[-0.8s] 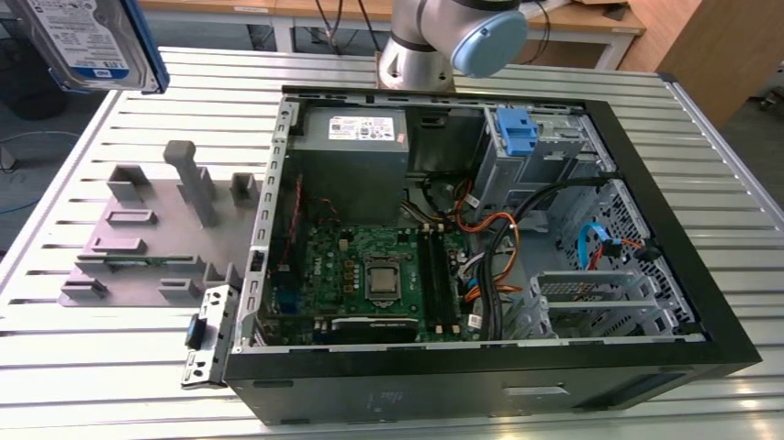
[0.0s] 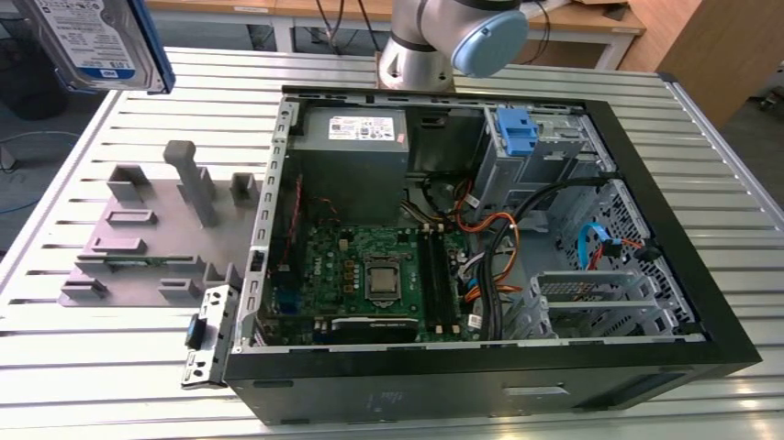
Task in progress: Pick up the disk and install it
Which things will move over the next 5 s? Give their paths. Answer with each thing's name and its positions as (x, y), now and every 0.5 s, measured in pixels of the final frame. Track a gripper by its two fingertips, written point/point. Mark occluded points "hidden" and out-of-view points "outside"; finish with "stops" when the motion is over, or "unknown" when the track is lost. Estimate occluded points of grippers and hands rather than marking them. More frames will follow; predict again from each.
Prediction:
hard disk in blue caddy: (98, 37) (103, 37) (112, 37) (122, 38) (135, 38) (148, 38) (163, 38) (173, 39) (179, 39) (184, 39) (190, 39)
gripper: outside/(37, 14) outside/(40, 14) outside/(50, 14) outside/(64, 13) outside/(80, 13) outside/(97, 12) outside/(112, 12) outside/(128, 11) outside/(133, 11) outside/(134, 11) outside/(141, 11)

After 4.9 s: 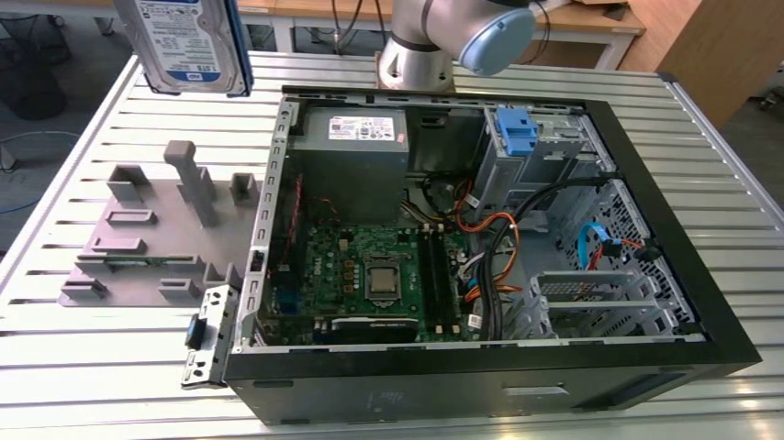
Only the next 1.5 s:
hard disk in blue caddy: (187, 39) (199, 39) (210, 40) (221, 40)
gripper: outside/(139, 11) outside/(149, 11) outside/(162, 10) outside/(177, 10)

